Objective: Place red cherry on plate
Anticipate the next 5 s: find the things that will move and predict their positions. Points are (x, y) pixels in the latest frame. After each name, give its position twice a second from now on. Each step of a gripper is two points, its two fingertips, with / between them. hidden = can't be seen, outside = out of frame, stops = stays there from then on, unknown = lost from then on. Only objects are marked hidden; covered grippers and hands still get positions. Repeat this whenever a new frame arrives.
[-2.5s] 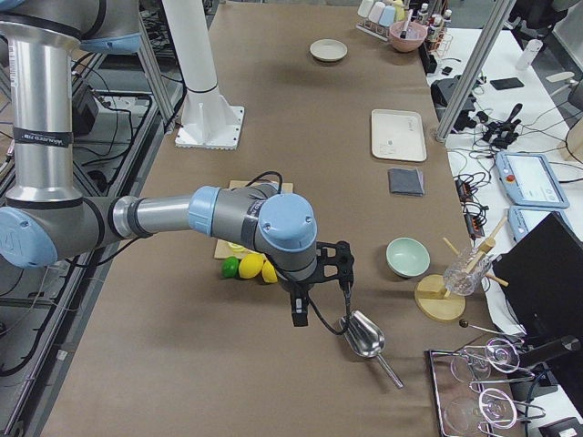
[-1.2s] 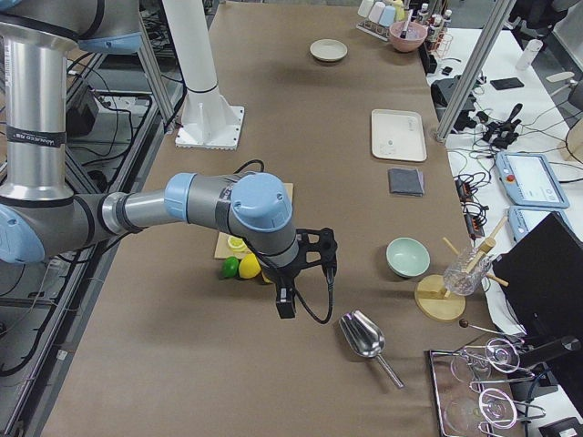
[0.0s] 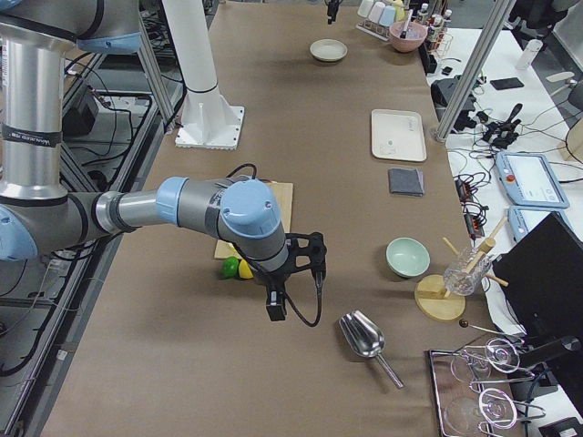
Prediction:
round cream plate: (328, 50) (328, 50) (328, 50) (328, 50) (326, 51) (325, 53) (324, 63) (324, 77) (324, 90) (307, 114) (308, 120)
robot's left gripper: (330, 21)/(326, 24) (329, 33)/(325, 38) (328, 38)/(325, 42) (328, 39)/(324, 43) (326, 44)/(326, 44) (326, 46)/(326, 46) (337, 38)/(337, 38) (348, 36)/(348, 36) (329, 74)/(329, 74) (310, 100)/(309, 101) (311, 115)/(311, 116)
robot's right gripper: (282, 275)/(282, 313) (283, 274)/(283, 312) (282, 274)/(283, 312) (282, 274)/(283, 312) (281, 275)/(282, 313) (281, 275)/(281, 313) (281, 275)/(281, 313) (279, 277)/(278, 316) (276, 277)/(275, 317) (273, 279)/(271, 319) (268, 282)/(264, 323)

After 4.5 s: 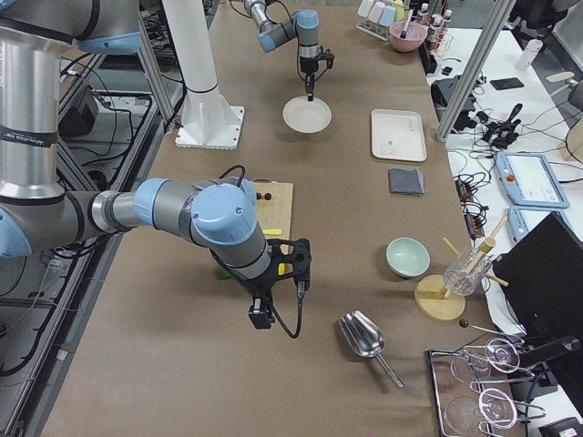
round cream plate: (307, 115) (308, 120) (309, 126) (311, 131) stops
robot's left gripper: (309, 100)/(309, 101) (311, 115)/(311, 116) (313, 117)/(313, 118) (324, 101)/(323, 106) (340, 57)/(338, 61) (336, 20)/(334, 22) (329, 9)/(329, 11) (331, 10)/(331, 12) (334, 10)/(334, 12) stops
robot's right gripper: (273, 279)/(271, 319) (268, 283)/(264, 323) (267, 283)/(262, 324) (271, 278)/(267, 318) (312, 220)/(310, 257) (330, 166)/(334, 195) (315, 141)/(321, 164) (306, 149)/(310, 170) (298, 156)/(300, 175) (284, 167)/(286, 186) (271, 179)/(272, 197)

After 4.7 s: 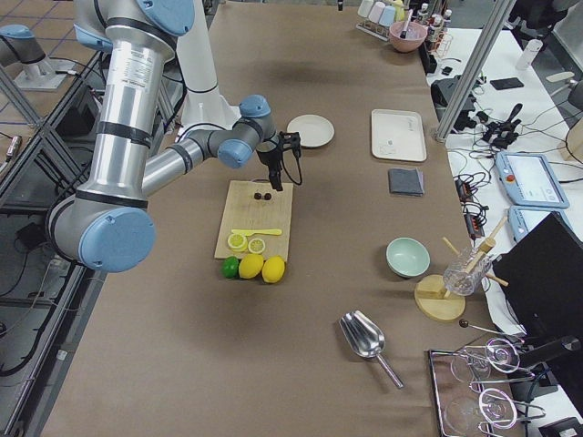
pair of dark red cherries: (262, 196) (262, 196) (262, 196) (262, 196) (262, 193) (262, 190) (261, 186) (273, 162) (285, 136) (298, 110) (304, 116)
robot's right gripper: (280, 171)/(281, 190) (269, 181)/(269, 198) (266, 188)/(266, 203) (267, 198)/(267, 207) (267, 197)/(267, 205) (266, 197)/(266, 203) (266, 188)/(266, 193) (270, 170)/(270, 175) (285, 144)/(285, 149) (302, 112)/(302, 116) (317, 111)/(317, 114)

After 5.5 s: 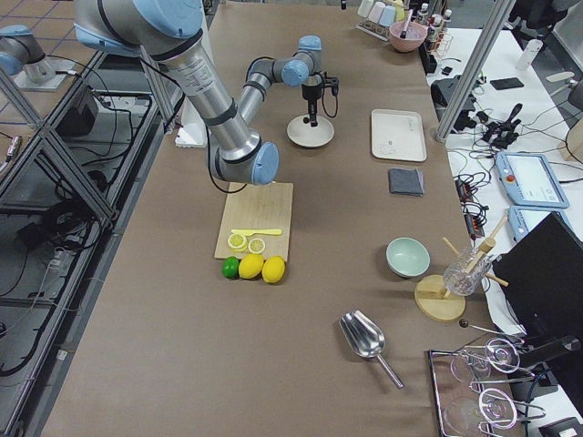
pair of dark red cherries: (310, 122) (300, 125) (295, 126) (300, 124) (306, 122) (313, 122) (321, 123) (324, 127) stops
robot's right gripper: (313, 124)/(314, 127) (303, 127)/(303, 131) (295, 129)/(295, 132) (295, 135)/(295, 138) (308, 127)/(307, 130) (318, 121)/(318, 124) (325, 124)/(325, 127) (327, 126)/(326, 131) (329, 103)/(328, 116) (342, 105)/(343, 122) (354, 147)/(358, 169)

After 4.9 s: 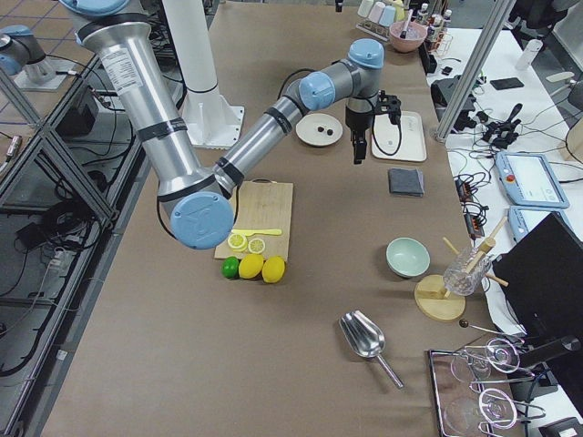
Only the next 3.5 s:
robot's left gripper: (335, 12)/(336, 12) (334, 18)/(333, 18) (330, 10)/(327, 11) (330, 7)/(329, 8) outside outside outside outside
robot's right gripper: (353, 142)/(357, 163) (357, 190)/(363, 216) (340, 208)/(344, 238) (327, 214)/(331, 245) (327, 214)/(331, 244) (328, 209)/(333, 239) (328, 217)/(332, 247) (330, 233)/(334, 265)

